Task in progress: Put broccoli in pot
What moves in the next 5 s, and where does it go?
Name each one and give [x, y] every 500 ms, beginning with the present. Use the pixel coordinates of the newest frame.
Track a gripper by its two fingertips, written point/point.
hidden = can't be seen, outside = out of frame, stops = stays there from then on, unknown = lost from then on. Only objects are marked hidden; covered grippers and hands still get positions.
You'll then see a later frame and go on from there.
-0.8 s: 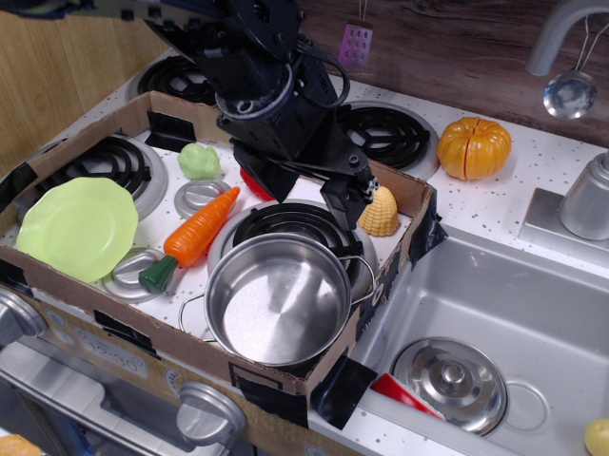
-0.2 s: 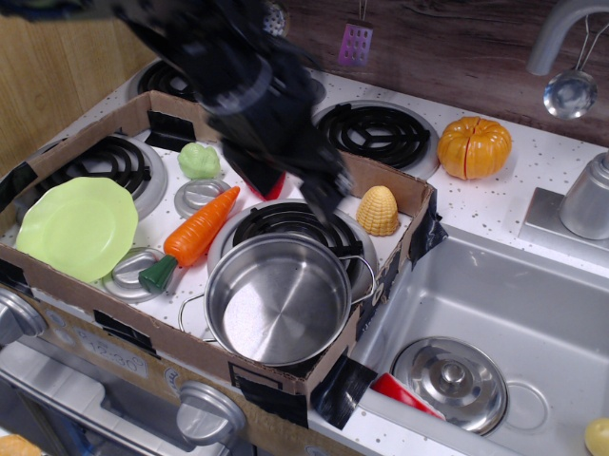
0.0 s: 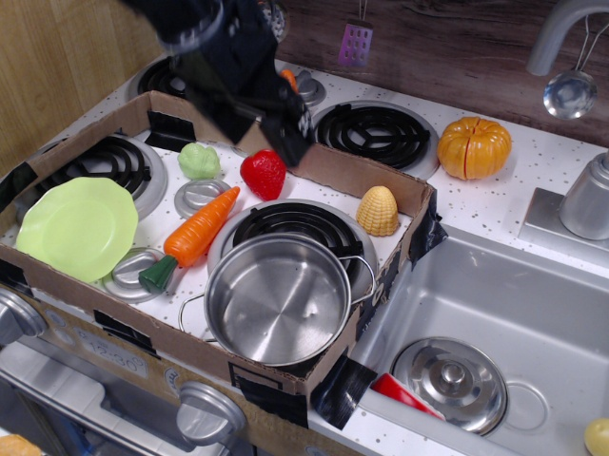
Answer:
green toy broccoli: [200, 162] [200, 162] [200, 162] [200, 162] [199, 162] [199, 160] [197, 147] [220, 133] [261, 127] [294, 200] [283, 335]
black robot gripper: [235, 142]/[293, 166] [226, 141]/[278, 160] [206, 143]/[253, 160] [175, 133]/[224, 150] [174, 150]/[222, 168] [178, 158]/[224, 177] [179, 146]/[222, 166] [199, 133]/[250, 155] [233, 127]/[298, 150] [262, 200]/[333, 222] [257, 289]/[334, 309]

